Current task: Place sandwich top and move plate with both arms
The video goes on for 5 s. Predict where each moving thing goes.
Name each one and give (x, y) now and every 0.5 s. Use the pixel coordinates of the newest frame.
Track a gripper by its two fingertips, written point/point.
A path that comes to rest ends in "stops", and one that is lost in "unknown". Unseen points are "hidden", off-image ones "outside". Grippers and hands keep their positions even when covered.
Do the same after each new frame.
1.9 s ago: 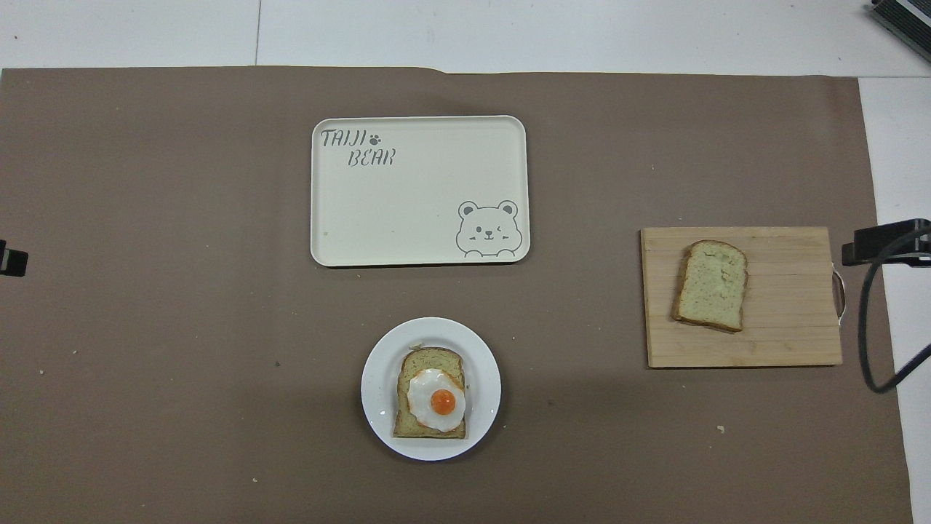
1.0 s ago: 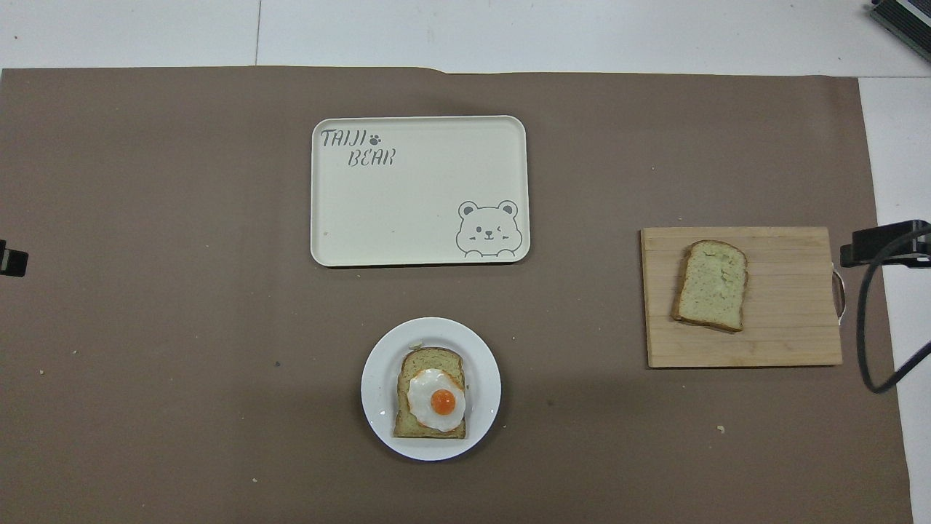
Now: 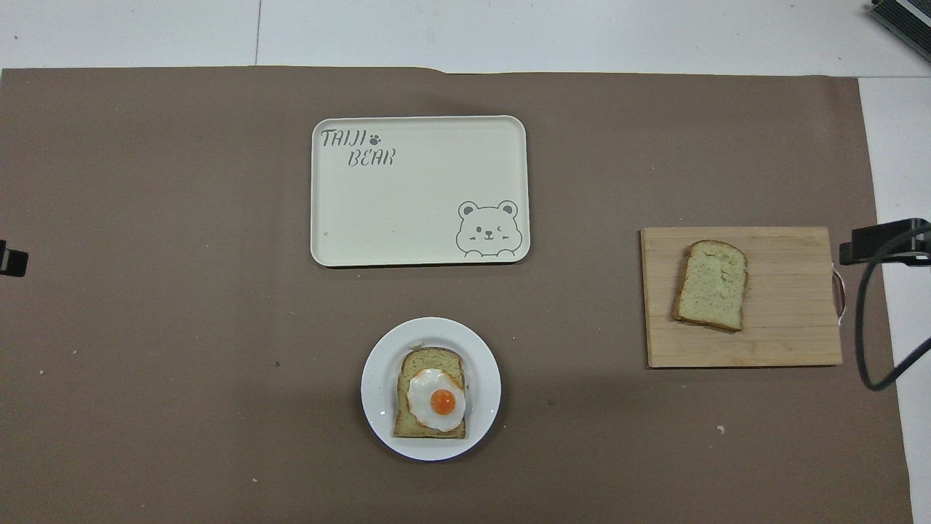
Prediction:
right gripper: (841, 249)/(841, 258) (841, 249)/(841, 258) (841, 249)/(841, 258) (841, 249)/(841, 258) (841, 249)/(841, 258) (841, 249)/(841, 258) (841, 249)/(841, 258) (840, 249)/(840, 258) (837, 251)/(837, 260) (826, 248)/(826, 257) (794, 236)/(794, 244)

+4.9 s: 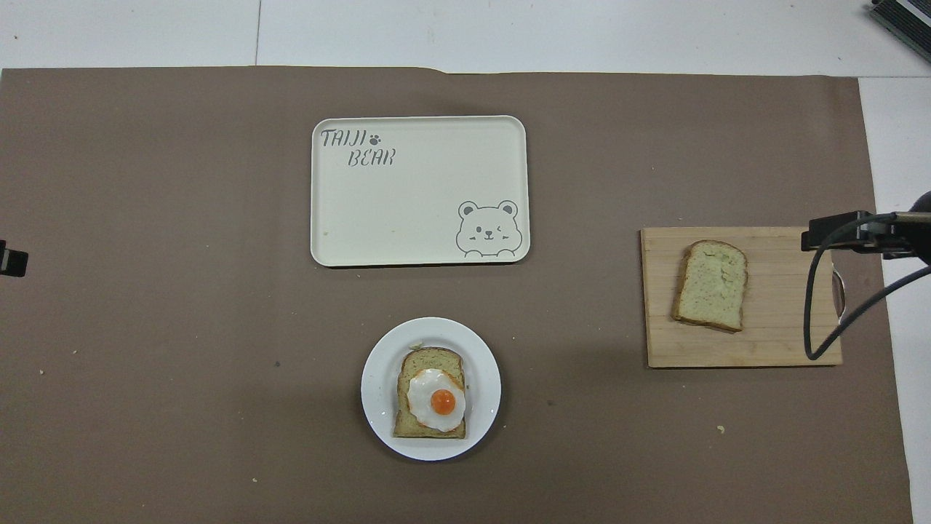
right gripper: (803, 237)/(803, 246) (771, 231)/(771, 239) (741, 226)/(741, 234) (719, 225)/(720, 234) (716, 236)/(718, 245) (713, 249)/(716, 257) (709, 259)/(714, 266) (716, 265)/(721, 271) (730, 266)/(733, 271) (732, 264)/(735, 268) (738, 249)/(740, 253)

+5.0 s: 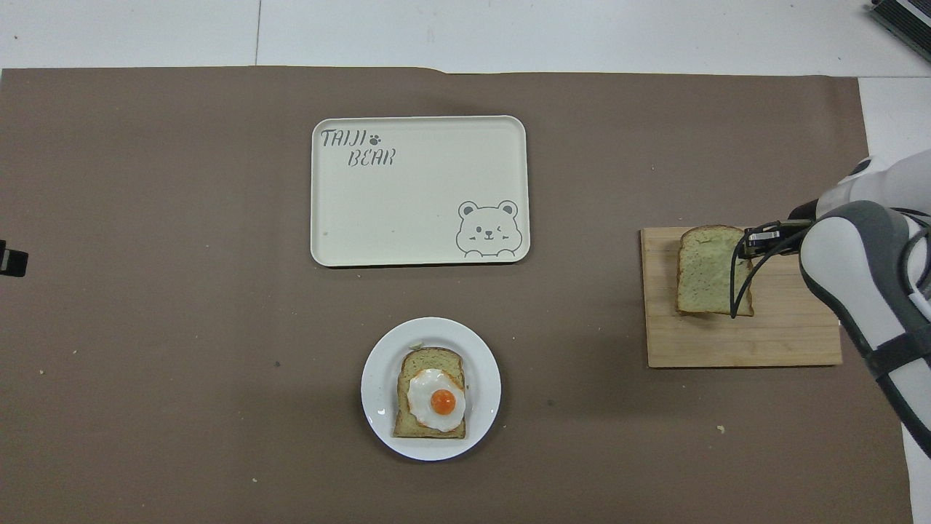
plain bread slice: (714, 271) (680, 286) (639, 301) (549, 324) (469, 359) (426, 381) stops
left gripper: (26, 261)/(25, 269) (26, 261)/(25, 269) (26, 261)/(25, 269) (26, 261)/(25, 269) (26, 261)/(25, 269) (26, 261)/(25, 269) (26, 261)/(25, 269) (26, 261)/(25, 269) (26, 261)/(25, 269) (45, 262)/(43, 271) (150, 270)/(149, 278)
right gripper: (738, 249)/(740, 253) (702, 261)/(705, 265) (659, 273)/(662, 278) (568, 295)/(571, 300) (482, 324)/(485, 329) (433, 344)/(436, 348) (427, 350)/(429, 356) (423, 355)/(428, 362) (425, 357)/(429, 364) (479, 328)/(483, 336) (526, 288)/(529, 297)

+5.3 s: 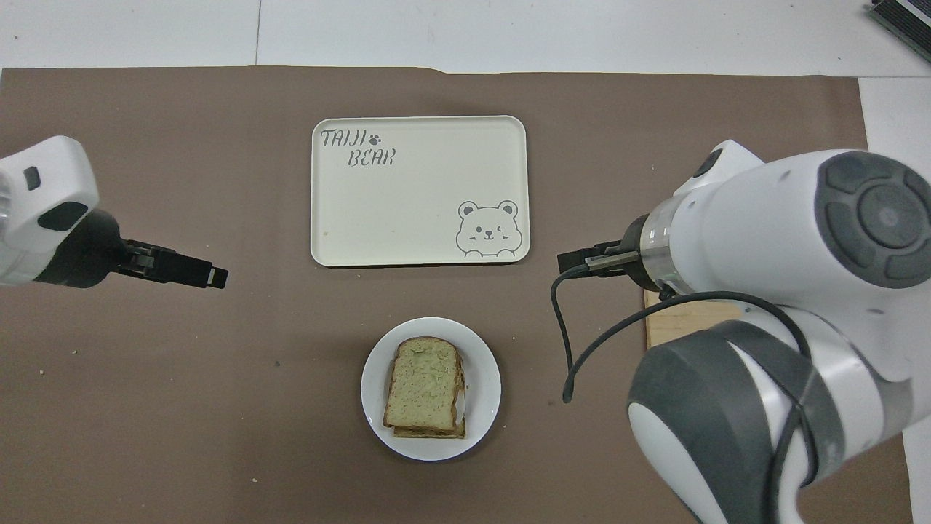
plain bread slice: (422, 384) (422, 384) (422, 384) (422, 384) (422, 384) (427, 386) (409, 317) (405, 241) (396, 177) (401, 155) (405, 168)
white round plate: (431, 389) (431, 389) (431, 389) (431, 389) (431, 389) (433, 390) (416, 321) (409, 245) (399, 180) (404, 158) (409, 170)
bread slice with egg topping: (431, 393) (431, 393) (431, 393) (431, 393) (431, 393) (434, 394) (416, 325) (412, 250) (404, 186) (408, 164) (413, 176)
left gripper: (225, 275)/(224, 282) (281, 301)/(280, 308) (349, 347)/(346, 353) (364, 363)/(358, 368) (374, 373)/(367, 377) (377, 378)/(371, 381) (353, 312)/(348, 315) (347, 243)/(341, 246) (341, 187)/(335, 190) (349, 167)/(343, 170) (356, 178)/(350, 181)
right gripper: (559, 261)/(561, 269) (585, 258)/(588, 267) (655, 227)/(656, 237) (741, 223)/(741, 233) (800, 228)/(800, 237) (839, 231)/(838, 240) (874, 245)/(874, 253) (872, 248)/(872, 257) (860, 252)/(861, 260) (850, 271)/(851, 280) (850, 272)/(851, 281)

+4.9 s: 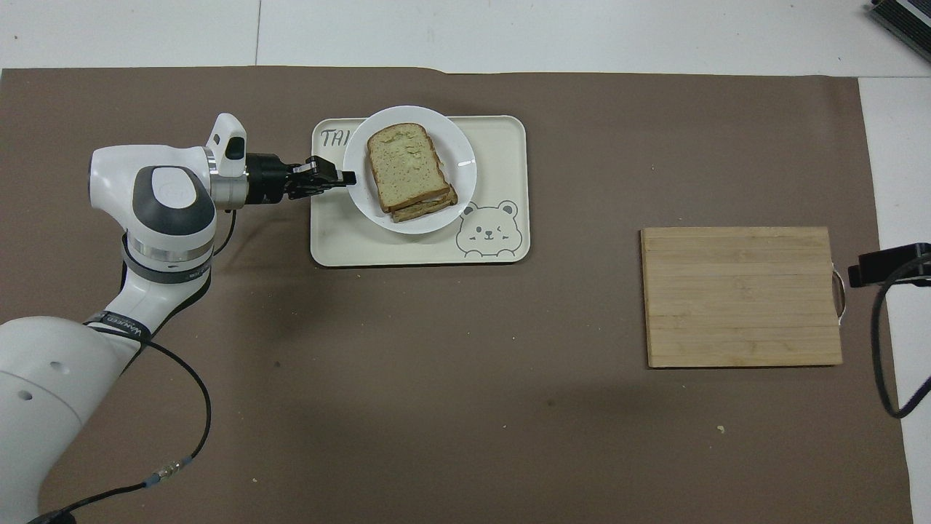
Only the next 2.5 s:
left gripper: (356, 178)/(351, 180) (350, 176)/(343, 182) (296, 171)/(292, 175) (149, 173)/(146, 179) (128, 187)/(125, 194) (29, 266)/(26, 275)

